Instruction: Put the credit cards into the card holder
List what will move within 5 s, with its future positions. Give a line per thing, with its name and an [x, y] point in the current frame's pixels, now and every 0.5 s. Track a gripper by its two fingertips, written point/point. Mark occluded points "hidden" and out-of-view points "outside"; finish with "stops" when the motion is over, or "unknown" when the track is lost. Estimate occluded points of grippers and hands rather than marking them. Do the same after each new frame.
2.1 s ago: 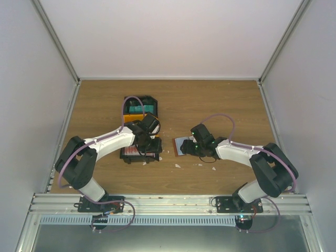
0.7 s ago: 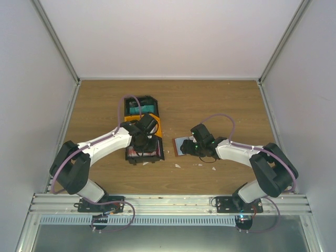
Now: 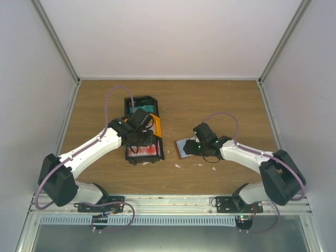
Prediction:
red and white credit card: [150, 149] [164, 123] [179, 122] [188, 130] [194, 137] [195, 140] [195, 144] [191, 146] [187, 147] [183, 148] [183, 148]
robot's left gripper: [148, 141]/[149, 141] [162, 125]/[162, 125] [175, 125]/[175, 125] [170, 130]/[175, 129] [168, 150]/[179, 149] [166, 153]/[179, 154] [160, 154]/[173, 155] [168, 154]/[177, 155] [170, 154]/[173, 154] stops
robot's right gripper: [184, 148]/[196, 150] [181, 128]/[190, 127] [180, 128]/[182, 127] [185, 127]/[186, 127] [198, 141]/[198, 141] [198, 144]/[198, 144] [197, 146]/[197, 146] [193, 149]/[193, 149] [190, 149]/[190, 149] [186, 151]/[186, 151] [183, 152]/[187, 153]

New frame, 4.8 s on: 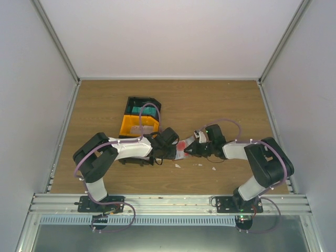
robot's right gripper: [184, 151]/[185, 151] [184, 150]/[192, 151] [183, 150]/[192, 149] [181, 153]/[189, 151] [179, 152]/[187, 150] [179, 147]/[187, 146] [191, 137]/[203, 137] [194, 146]/[203, 145] [193, 149]/[201, 149] [187, 141]/[197, 140] [183, 148]/[192, 145]

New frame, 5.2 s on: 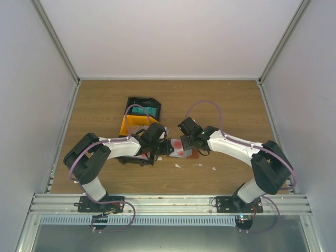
red and white credit card: [177, 148] [177, 148] [177, 148] [177, 148] [178, 147] [181, 147] [184, 148] [187, 149] stops
robot's left gripper: [169, 150]/[173, 150] [169, 150]/[173, 149] [170, 150]/[174, 149] [171, 149]/[175, 149] [172, 149]/[176, 149] [176, 150]/[180, 149] [188, 148]/[194, 148] [180, 145]/[190, 146] [142, 145]/[152, 145] [134, 152]/[144, 150] [139, 151]/[149, 149]
robot's right gripper: [184, 142]/[194, 140] [180, 145]/[185, 143] [182, 151]/[186, 150] [183, 151]/[186, 150] [183, 151]/[186, 150] [186, 142]/[191, 141] [199, 139]/[205, 139] [197, 137]/[203, 138] [169, 144]/[178, 143] [152, 148]/[159, 148] [150, 149]/[154, 149]

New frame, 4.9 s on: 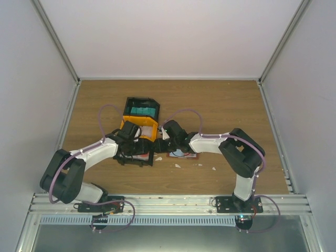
robot's left gripper: [138, 151]/[149, 150] [139, 151]/[146, 150] [146, 150]/[152, 149] stops

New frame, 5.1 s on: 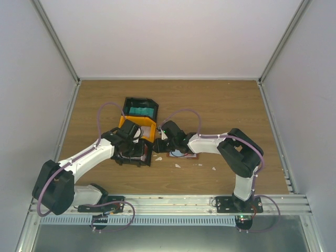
red and white credit card: [142, 153] [140, 152] [133, 138] [137, 135] [141, 132] [145, 130] [145, 132] [145, 133] [141, 137] [135, 145] [127, 150]
robot's left gripper: [143, 152]/[144, 152] [137, 148]/[138, 148] [132, 138]/[132, 138] [138, 133]/[138, 133] [138, 133]/[139, 132] [138, 136]/[139, 135] [137, 135]/[138, 134] [138, 136]/[139, 135] [136, 140]/[137, 140] [130, 148]/[131, 148] [125, 152]/[125, 152]
robot's right gripper: [150, 148]/[154, 148] [146, 146]/[154, 144] [139, 147]/[146, 144] [142, 142]/[143, 142] [145, 140]/[145, 140] [146, 139]/[146, 139] [147, 142]/[147, 142] [147, 143]/[147, 143] [144, 146]/[144, 146] [139, 153]/[139, 153] [139, 153]/[141, 155]

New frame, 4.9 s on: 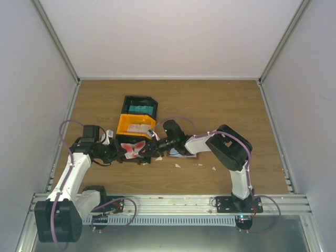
red and white credit card: [128, 151] [121, 147] [135, 145] [149, 143] [164, 142] [175, 144] [178, 146] [180, 147] stops
robot's left gripper: [125, 151]/[126, 151] [120, 147]/[121, 147] [123, 142]/[123, 142] [132, 138]/[132, 138] [164, 144]/[164, 144] [174, 143]/[174, 143] [176, 145]/[177, 145] [178, 148]/[179, 148] [177, 147]/[177, 147] [178, 148]/[178, 148] [179, 149]/[179, 149]
robot's right gripper: [139, 154]/[140, 155] [137, 149]/[141, 152] [143, 144]/[152, 144] [151, 142]/[161, 142] [180, 134]/[189, 135] [195, 149]/[203, 149] [195, 150]/[202, 151] [196, 150]/[202, 151] [197, 150]/[206, 152] [193, 152]/[203, 154] [195, 153]/[202, 155]

